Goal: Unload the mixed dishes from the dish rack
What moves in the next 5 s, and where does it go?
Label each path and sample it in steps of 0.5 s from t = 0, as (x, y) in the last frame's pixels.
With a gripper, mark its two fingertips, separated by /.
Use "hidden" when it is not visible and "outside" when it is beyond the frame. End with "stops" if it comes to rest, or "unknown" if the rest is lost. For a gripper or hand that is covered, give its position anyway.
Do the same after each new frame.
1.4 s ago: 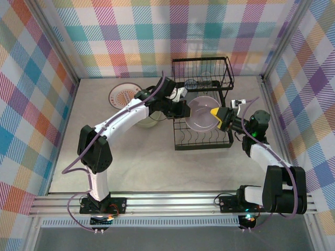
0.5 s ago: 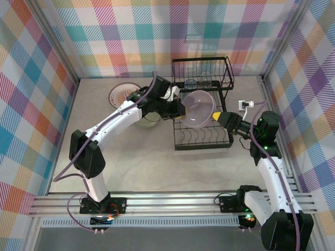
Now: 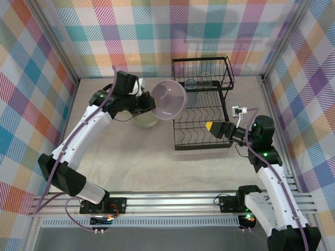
purple bowl: (169, 100) (161, 102) (153, 105) (147, 107) (146, 108) stops
robot's left gripper: (154, 106)/(155, 106) (132, 113)/(133, 112) (133, 115)/(134, 115) (133, 112)/(134, 111) (132, 112)/(133, 111) (131, 113)/(132, 113) (131, 112)/(135, 111) (127, 112)/(140, 107) (123, 106)/(140, 99) (122, 106)/(139, 99) (123, 118)/(141, 113)
robot's right gripper: (207, 124)/(214, 124) (193, 133)/(203, 128) (189, 138)/(200, 132) (191, 143)/(201, 137) (191, 144)/(201, 137) (191, 145)/(201, 138) (192, 145)/(201, 138) (193, 145)/(202, 138) (194, 146)/(204, 139) (196, 146)/(206, 139) (197, 145)/(209, 140)

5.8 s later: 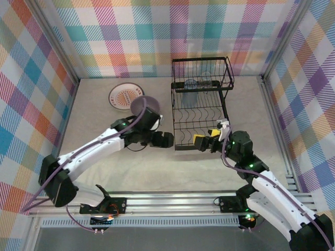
black wire dish rack: (202, 104) (202, 104) (202, 104) (202, 104) (202, 104) (202, 105) (202, 109) (204, 115) (206, 118) stops
translucent blue cup: (190, 94) (190, 94) (190, 94) (190, 94) (190, 94) (190, 95) (191, 98) (192, 104) (193, 107) stops
clear glass: (205, 82) (205, 82) (205, 82) (205, 82) (205, 82) (206, 83) (206, 87) (209, 92) (211, 95) stops
robot's left gripper: (156, 141)/(171, 142) (168, 138)/(182, 139) (169, 136)/(181, 137) (175, 139)/(177, 139) (176, 139)/(176, 139) (175, 140)/(175, 140) (173, 145)/(174, 145) (174, 151)/(174, 151) (175, 154)/(175, 154) stops
robot's right gripper: (194, 136)/(208, 131) (195, 130)/(209, 124) (194, 127)/(209, 120) (192, 127)/(208, 120) (190, 125)/(205, 118) (188, 125)/(203, 118) (186, 125)/(201, 118) (185, 113)/(200, 108) (185, 108)/(201, 105) (186, 106)/(203, 104) (188, 105)/(202, 104)

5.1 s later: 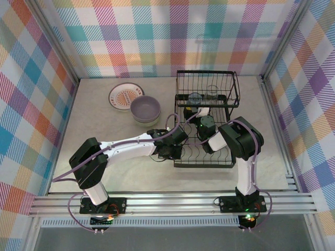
translucent blue cup: (194, 107) (194, 107) (195, 108) (196, 110) (198, 113) (200, 117) (204, 120) (207, 123) (209, 126) (212, 130) (214, 133)
robot's left gripper: (175, 156)/(175, 156) (175, 156)/(175, 156) (175, 156)/(175, 156) (176, 156)/(176, 156) (176, 156)/(176, 156) (177, 156)/(177, 156) (178, 153)/(178, 153) (177, 151)/(185, 151) (173, 146)/(188, 147) (164, 140)/(183, 141) (166, 140)/(181, 142)
robot's right gripper: (189, 105)/(202, 104) (190, 105)/(201, 104) (191, 106)/(202, 105) (192, 108)/(203, 107) (193, 112)/(204, 111) (195, 118)/(206, 116) (199, 121)/(210, 119) (202, 123)/(214, 122) (203, 127)/(214, 126) (206, 130)/(217, 129) (210, 131)/(221, 132)

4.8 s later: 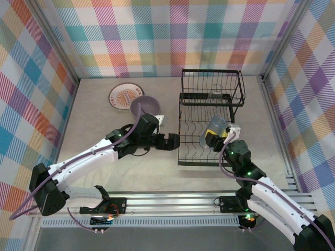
translucent blue cup: (214, 132) (215, 133) (216, 132) (216, 131) (214, 130) (211, 127) (205, 126) (196, 125) (170, 125) (154, 125) hidden
robot's left gripper: (160, 139)/(178, 141) (177, 141)/(188, 141) (194, 139)/(200, 135) (201, 137)/(204, 133) (202, 137)/(203, 134) (203, 136)/(203, 135) (204, 136)/(204, 136) (190, 130)/(190, 129) (159, 124)/(159, 124) (149, 133)/(149, 134) (147, 135)/(147, 136)
robot's right gripper: (209, 131)/(220, 131) (211, 130)/(221, 132) (216, 127)/(223, 132) (214, 126)/(219, 132) (213, 124)/(217, 131) (212, 121)/(215, 128) (214, 122)/(217, 129) (210, 126)/(220, 132) (205, 126)/(219, 127) (199, 132)/(213, 129) (197, 135)/(211, 130)

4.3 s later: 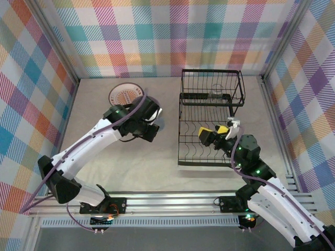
translucent blue cup: (154, 125) hidden hidden hidden hidden hidden (149, 136) (150, 136) (150, 136) hidden hidden
robot's left gripper: (151, 132)/(151, 133) (148, 135)/(149, 135) (146, 136)/(146, 137) (146, 137)/(146, 138) (144, 141)/(144, 142) (147, 140)/(147, 141) (146, 138)/(147, 142) (147, 121)/(152, 140) (139, 111)/(159, 123) (165, 140)/(178, 145) (175, 150)/(185, 152)
robot's right gripper: (201, 128)/(215, 127) (198, 134)/(211, 130) (197, 138)/(210, 133) (197, 138)/(210, 133) (197, 139)/(210, 133) (196, 140)/(209, 134) (196, 140)/(209, 134) (196, 141)/(209, 134) (203, 138)/(218, 132) (203, 133)/(220, 130) (202, 124)/(219, 121)

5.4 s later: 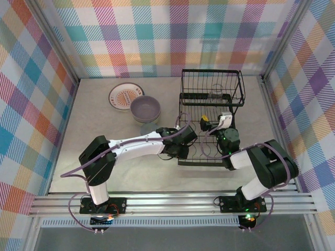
black wire dish rack: (210, 117) (211, 117) (211, 117) (211, 116) (211, 115) (211, 115) (212, 115) (212, 116) (214, 115) (219, 109) (221, 108)
clear glass: (216, 95) (217, 95) (217, 94) (216, 93) (216, 92) (215, 92) (214, 93) (212, 97) (212, 102) (210, 109) (212, 110)
robot's left gripper: (178, 153)/(183, 154) (180, 153)/(180, 153) (179, 152)/(180, 152) (179, 152)/(180, 152) (180, 150)/(180, 150) (180, 150)/(180, 150) (181, 150)/(181, 150) (180, 151)/(180, 151) (182, 149)/(182, 149) (186, 142)/(186, 142) (183, 139)/(191, 140)
robot's right gripper: (205, 115)/(223, 114) (205, 108)/(222, 107) (205, 103)/(222, 104) (204, 100)/(221, 101) (206, 97)/(222, 98) (209, 97)/(221, 98) (210, 98)/(218, 98) (207, 103)/(216, 103) (206, 109)/(215, 109) (208, 114)/(215, 114) (210, 115)/(218, 115)

